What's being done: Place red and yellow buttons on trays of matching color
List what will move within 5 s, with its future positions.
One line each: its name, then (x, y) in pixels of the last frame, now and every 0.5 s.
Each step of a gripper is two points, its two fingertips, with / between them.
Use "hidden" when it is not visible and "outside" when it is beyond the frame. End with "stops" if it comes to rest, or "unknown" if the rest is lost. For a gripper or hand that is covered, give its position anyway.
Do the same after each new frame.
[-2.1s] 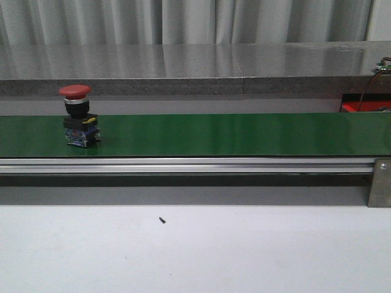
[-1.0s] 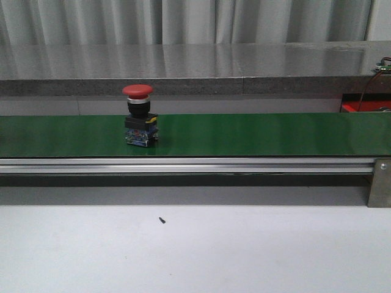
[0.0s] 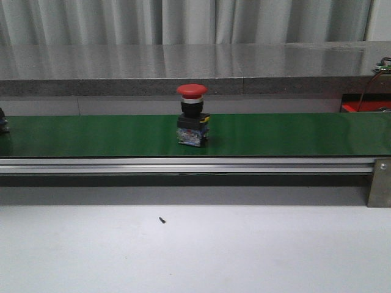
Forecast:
red push button: (193, 115) (221, 115) (249, 115) (277, 115) (306, 114) (342, 88) (380, 55) hidden hidden hidden hidden
red push button: (2, 119) (13, 109) (37, 109) (61, 109) (86, 109) (111, 108) (136, 108) (161, 108) (187, 108) (212, 107) (237, 107)
robot's right gripper: outside outside outside outside (330, 81)/(365, 85) (325, 113)/(345, 113) (376, 57)/outside outside outside outside outside

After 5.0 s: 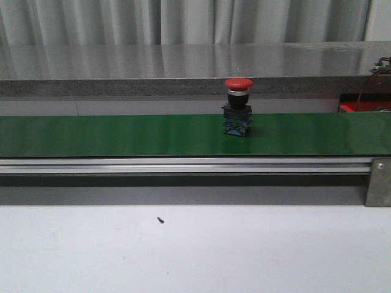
red push button: (238, 107) (265, 107) (290, 107) (317, 106) (370, 81) hidden hidden hidden hidden hidden hidden
robot's right gripper: outside (363, 76)/(390, 77) (316, 92)/(340, 89) (308, 106)/(330, 100) (348, 96)/(364, 92) outside outside outside outside outside outside

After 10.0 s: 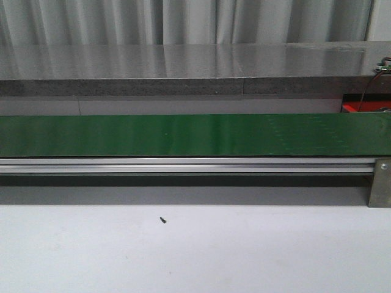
yellow push button: hidden hidden hidden hidden hidden (4, 116) (16, 115) (43, 115) (72, 115) (98, 115) (124, 115)

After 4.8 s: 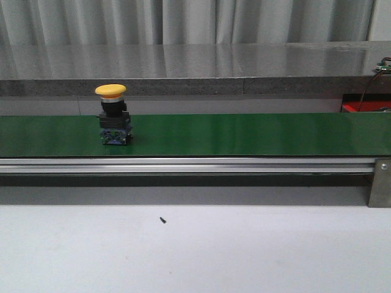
yellow push button: (114, 115) (140, 115) (166, 115) (191, 114) (218, 114) (247, 114) (272, 114) (300, 113) (329, 113) (358, 109) (379, 90)
yellow push button: hidden hidden hidden (1, 125) (10, 119) (25, 111) (48, 110) (72, 110) (98, 110) (123, 110) (148, 110)
robot's right gripper: outside outside outside outside outside outside outside outside (358, 90)/(390, 92) (341, 110)/(360, 111) (389, 71)/outside

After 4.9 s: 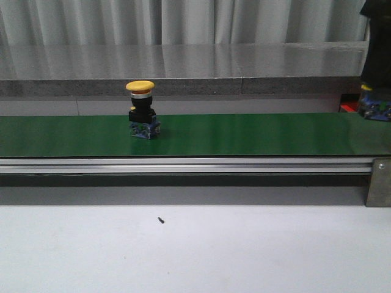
yellow push button: (143, 110) (168, 109) (194, 109) (220, 109) (246, 109) (274, 108) (302, 108) (326, 108) (338, 110) hidden hidden
robot's right gripper: (374, 82)/outside outside outside outside outside outside (327, 84)/(357, 83) (317, 104)/(340, 103) (339, 96)/(358, 96) outside outside

